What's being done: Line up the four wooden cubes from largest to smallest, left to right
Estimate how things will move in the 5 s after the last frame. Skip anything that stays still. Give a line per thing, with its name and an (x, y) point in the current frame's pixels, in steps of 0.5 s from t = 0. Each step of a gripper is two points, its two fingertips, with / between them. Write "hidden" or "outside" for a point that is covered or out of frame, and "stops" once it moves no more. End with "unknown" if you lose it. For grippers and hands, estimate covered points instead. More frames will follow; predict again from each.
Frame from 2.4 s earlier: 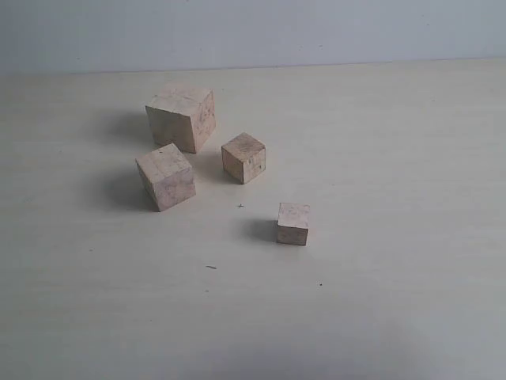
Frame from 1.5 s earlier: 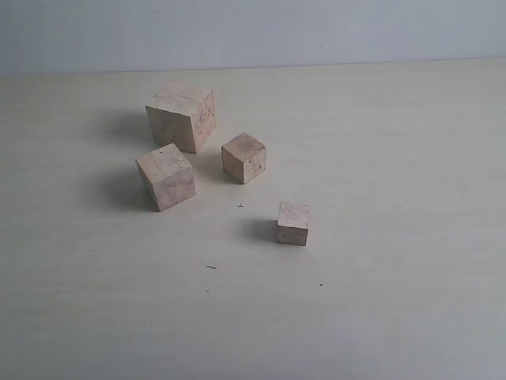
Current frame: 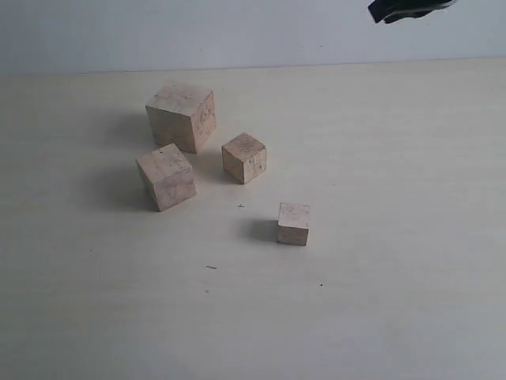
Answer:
largest wooden cube: (181, 116) (181, 116) (181, 116) (181, 116) (181, 116) (181, 116) (181, 117) (176, 115) (149, 102) (104, 107) (106, 173)
robot's right gripper: (383, 16)/(383, 16) (278, 65)/(284, 61) (191, 92)/(224, 65) (163, 94)/(202, 55) (178, 100)/(212, 67) (168, 106)/(199, 73) (172, 118)/(203, 86) (180, 125)/(205, 101) (164, 70)/(192, 48) (83, 101)/(108, 68) (82, 186)/(95, 137)

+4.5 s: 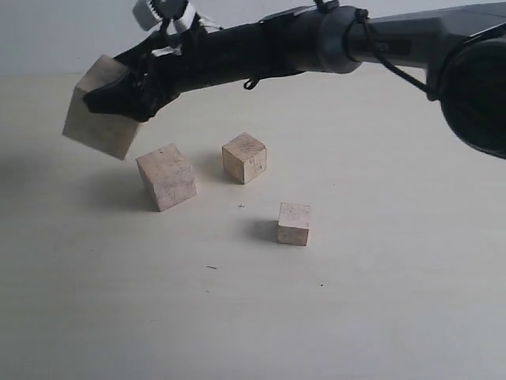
largest wooden cube: (104, 107) (106, 173) (134, 173) (145, 169) (153, 167) (149, 170) stops
second-largest wooden cube: (166, 177) (172, 176) (188, 174) (198, 173) (207, 172) stops
robot's right gripper: (83, 101)/(108, 68) (82, 186)/(95, 137) (112, 188)/(124, 141) (118, 193)/(131, 148) (134, 176)/(146, 133) (128, 181)/(139, 138) (118, 168)/(132, 116) (140, 108)/(168, 83) (265, 102)/(265, 102) (271, 121)/(272, 121) (242, 136)/(274, 114)

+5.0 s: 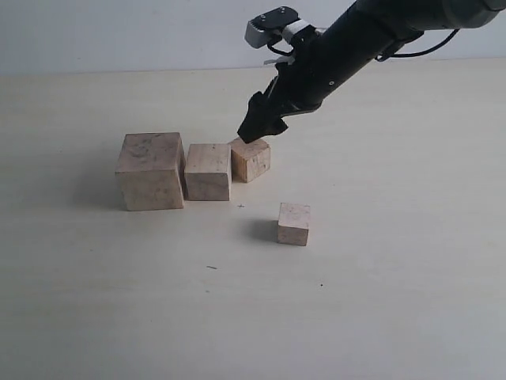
second-largest wooden cube: (208, 172) (208, 172) (208, 172) (208, 173) (208, 173) (208, 173) (202, 173) (198, 173) (194, 175) stops
second-smallest wooden cube: (249, 157) (249, 157) (254, 159) (260, 169) (258, 173) (252, 175) (241, 174) (237, 175) (233, 177) stops
robot's right gripper: (242, 136)/(274, 114) (242, 164)/(273, 142) (241, 168)/(265, 152) (276, 193)/(286, 169) (263, 190)/(266, 164) (260, 189)/(262, 162) (245, 192)/(248, 164) (243, 193)/(243, 164) (239, 194)/(240, 165) (237, 198)/(239, 161) (241, 172)/(252, 134)

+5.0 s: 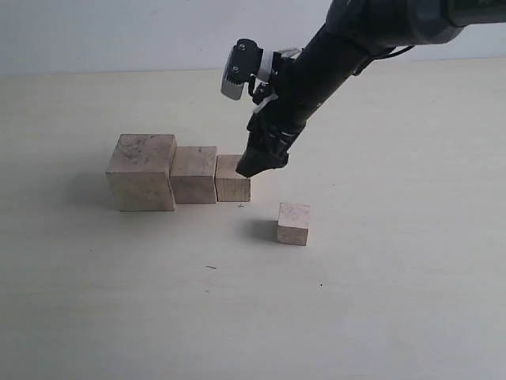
smallest wooden cube: (293, 223) (293, 223) (293, 223) (293, 223) (293, 223) (293, 223) (291, 218) (284, 195) (272, 182) (262, 180) (258, 180)
robot's right gripper: (241, 172)/(252, 134) (287, 116)/(287, 115) (296, 164)/(296, 164) (286, 202)/(302, 167) (292, 217)/(307, 177) (293, 237)/(307, 199) (293, 235)/(303, 211) (292, 209)/(301, 186) (275, 198)/(279, 175) (267, 201)/(269, 177) (263, 201)/(265, 177)

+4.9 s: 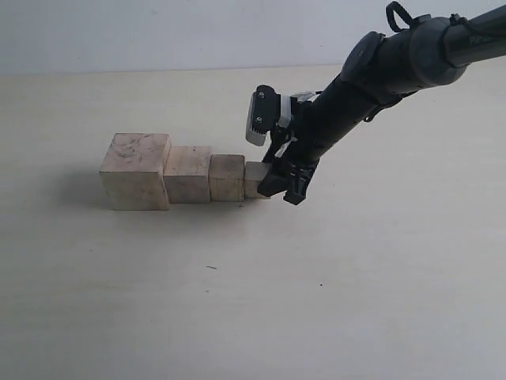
robot's right gripper: (263, 201)/(265, 177) (265, 210)/(270, 176) (287, 172)/(298, 142) (280, 176)/(294, 150) (277, 178)/(292, 153) (276, 178)/(292, 154) (278, 183)/(295, 160) (275, 182)/(293, 160) (302, 165)/(320, 140) (307, 143)/(313, 138) (308, 168)/(308, 168)

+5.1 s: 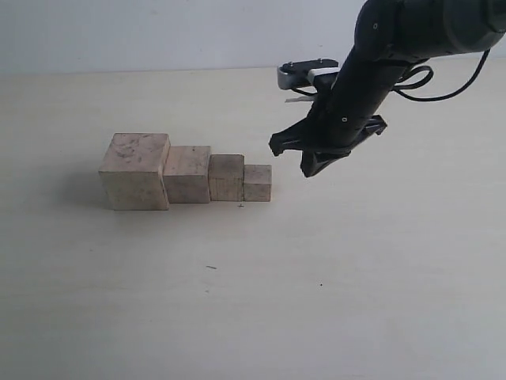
robot's right gripper: (305, 172)/(306, 172) (289, 177)/(289, 177) (282, 171)/(282, 171) (277, 180)/(277, 180) (270, 175)/(270, 175) (268, 163)/(268, 163) (281, 110)/(281, 110) (362, 25)/(362, 25) outside outside outside

